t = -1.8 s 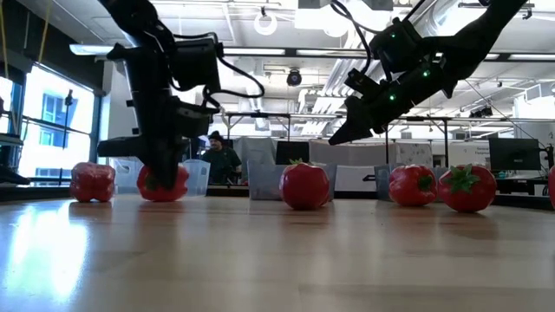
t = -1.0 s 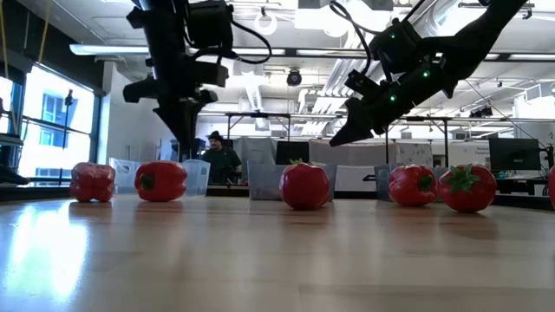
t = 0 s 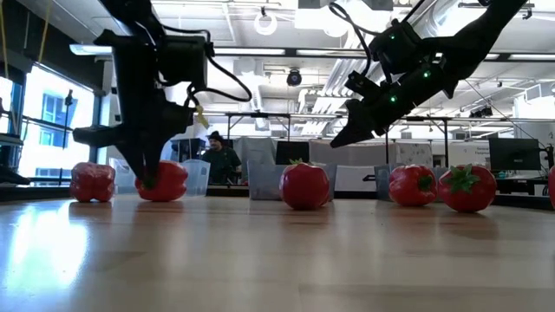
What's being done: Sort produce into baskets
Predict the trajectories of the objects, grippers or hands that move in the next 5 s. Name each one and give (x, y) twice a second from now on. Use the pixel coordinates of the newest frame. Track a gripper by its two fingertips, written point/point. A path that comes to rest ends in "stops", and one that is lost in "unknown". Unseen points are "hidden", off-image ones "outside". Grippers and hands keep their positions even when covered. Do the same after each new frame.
red bell pepper: (161, 181) (161, 181) (161, 181) (176, 153) (190, 131) (197, 130) (205, 129) (208, 130) (212, 122) (217, 116) (215, 154)
robot's left gripper: (152, 174)/(143, 177) (149, 176)/(142, 178) (147, 178)/(143, 179) (150, 173)/(149, 173) (183, 119)/(183, 119) (191, 141)/(191, 141) (201, 118)/(201, 118) (213, 110)/(213, 110) (214, 101)/(214, 101) (217, 81)/(217, 81) (216, 126)/(216, 126)

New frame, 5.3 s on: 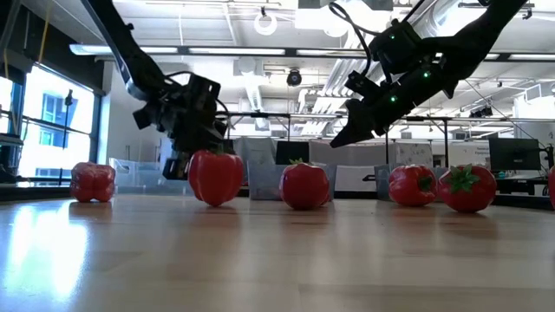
red bell pepper: (215, 178) (218, 178) (225, 178) (232, 178) (234, 179) (237, 179) (232, 170) (219, 154) (204, 143) (195, 149) (203, 160)
clear plastic basket: (160, 178) (160, 178) (160, 178) (160, 178) (160, 178) (160, 178) (159, 178) (159, 178) (158, 178) (160, 177) (172, 177)
robot's left gripper: (219, 145)/(219, 145) (221, 149)/(222, 142) (228, 148)/(227, 137) (230, 156)/(229, 148) (236, 153)/(234, 147) (241, 158)/(242, 152) (242, 161)/(244, 157) (245, 147)/(245, 147) (203, 119)/(203, 119) (196, 139)/(196, 139) (210, 144)/(210, 144)

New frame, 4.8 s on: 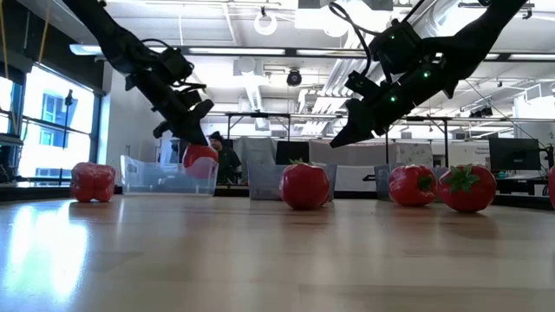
red bell pepper: (200, 160) (210, 160) (219, 155) (225, 164) (225, 176) stops
clear plastic basket: (169, 177) (178, 177) (185, 178) (194, 179) stops
robot's left gripper: (206, 145)/(206, 145) (214, 145)/(214, 145) (221, 138)/(221, 138) (226, 148)/(226, 148) (226, 159)/(227, 159) (224, 159)/(231, 156) (218, 146)/(226, 144) (223, 121)/(229, 117) (227, 116)/(231, 112) stops
robot's right gripper: (332, 146)/(332, 146) (332, 146)/(332, 146) (331, 145)/(331, 145) (330, 143)/(330, 143) (330, 143)/(330, 143) (330, 143)/(330, 143) (329, 143)/(331, 143) (347, 142)/(353, 142) (424, 160)/(423, 153) (426, 172)/(430, 168) (427, 178)/(434, 176)

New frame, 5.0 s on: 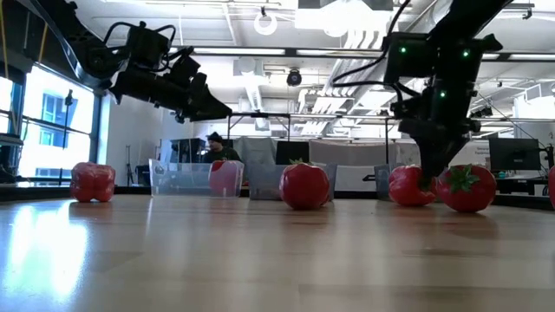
red bell pepper: (412, 185) (405, 185) (373, 147) (398, 160) (408, 172) (414, 180) (416, 182) (416, 182) (407, 173) (356, 134) (291, 126)
robot's left gripper: (228, 116)/(232, 112) (228, 116)/(232, 112) (228, 116)/(232, 113) (235, 116)/(238, 113) (236, 115)/(238, 112) (236, 115)/(239, 112) (235, 116)/(238, 113) (239, 114)/(241, 110) (237, 115)/(239, 112) (233, 105)/(233, 105) (209, 96)/(209, 96)
robot's right gripper: (427, 178)/(434, 176) (425, 186)/(427, 185) (397, 145)/(397, 145) (413, 130)/(413, 130) (432, 155)/(433, 156) (427, 155)/(429, 159) (428, 144)/(428, 147) (414, 149)/(413, 151) (413, 152)/(413, 152) (355, 99)/(355, 99) (280, 76)/(280, 76)

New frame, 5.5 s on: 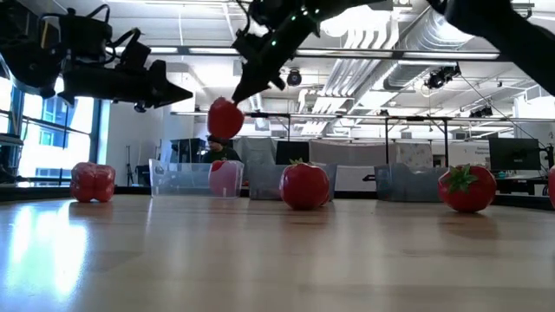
red bell pepper: (225, 119) (220, 144) (221, 152) (213, 157) (203, 162) (197, 168) (191, 174) stops
robot's left gripper: (193, 95)/(193, 95) (194, 97)/(194, 97) (194, 97)/(194, 97) (194, 97)/(194, 97) (193, 104)/(193, 104) (191, 128)/(191, 128) (189, 143)/(189, 143) (191, 144)/(191, 144) (199, 147)/(199, 147) (204, 159)/(204, 159) (191, 169)/(191, 169)
robot's right gripper: (235, 98)/(235, 98) (228, 125)/(228, 125) (230, 133)/(231, 133) (229, 134)/(231, 134) (227, 133)/(233, 135) (226, 132)/(227, 132) (203, 115)/(203, 115) (205, 125)/(205, 125) (266, 118)/(266, 118) (276, 121)/(276, 121) (277, 122)/(277, 122)

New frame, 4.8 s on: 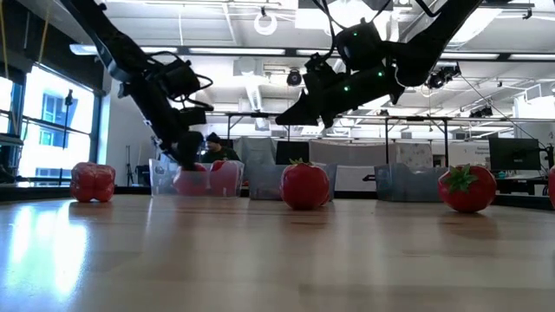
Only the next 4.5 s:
red bell pepper: (93, 182) (93, 182) (93, 182) (93, 182) (93, 182) (93, 182) (87, 182) (82, 182) stops
robot's left gripper: (195, 172)/(195, 172) (187, 168)/(187, 168) (181, 146)/(181, 146) (159, 139)/(159, 139) (129, 151)/(113, 151) (122, 163)/(89, 166) (111, 175)/(74, 177) (116, 176)/(80, 179) (106, 180)/(72, 183) (101, 181)/(80, 183)
robot's right gripper: (277, 122)/(277, 122) (278, 127)/(278, 127) (279, 128)/(279, 128) (280, 130)/(280, 130) (284, 139)/(284, 139) (286, 143)/(286, 143) stops

